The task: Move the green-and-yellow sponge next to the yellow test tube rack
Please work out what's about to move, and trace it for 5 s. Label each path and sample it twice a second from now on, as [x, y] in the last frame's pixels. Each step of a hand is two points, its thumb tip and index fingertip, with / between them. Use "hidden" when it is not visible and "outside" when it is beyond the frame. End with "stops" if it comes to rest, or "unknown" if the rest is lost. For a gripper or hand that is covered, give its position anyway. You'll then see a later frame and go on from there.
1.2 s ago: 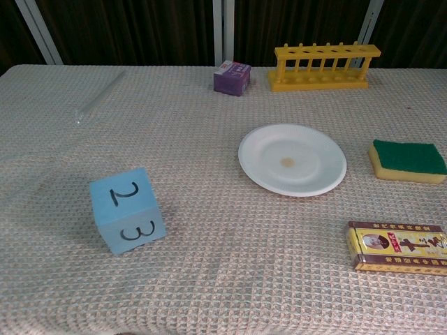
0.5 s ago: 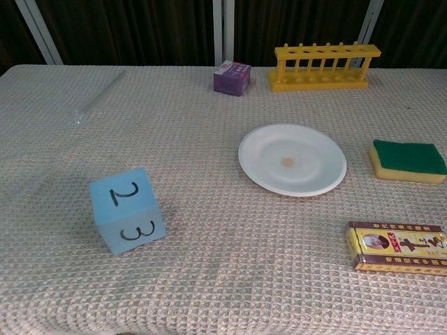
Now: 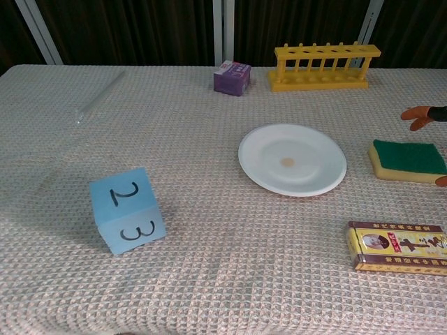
green-and-yellow sponge: [407, 161] [407, 161] [408, 155] [390, 139] [329, 125] [306, 135] [295, 145] [294, 150] [301, 147] [293, 135] [330, 92]
five-fingered robot hand: [437, 182]/[402, 117] [423, 181]/[391, 138] [427, 169]/[398, 137] [409, 146]/[380, 125] [348, 125]/[315, 111] [325, 134]/[293, 122] [315, 145]/[282, 132] [314, 148]/[280, 135] [321, 144]/[288, 132] [312, 137]/[281, 120] [344, 102]/[322, 74]

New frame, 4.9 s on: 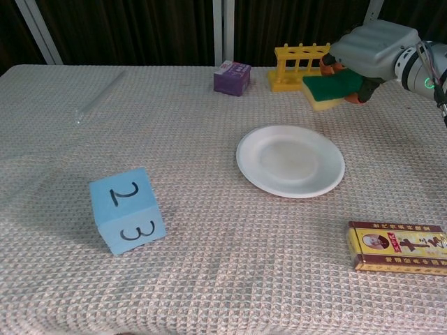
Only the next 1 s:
green-and-yellow sponge: [333, 89] [319, 105] [319, 105]
five-fingered robot hand: [346, 98]/[326, 75] [337, 119]/[303, 73] [388, 93]/[352, 20]

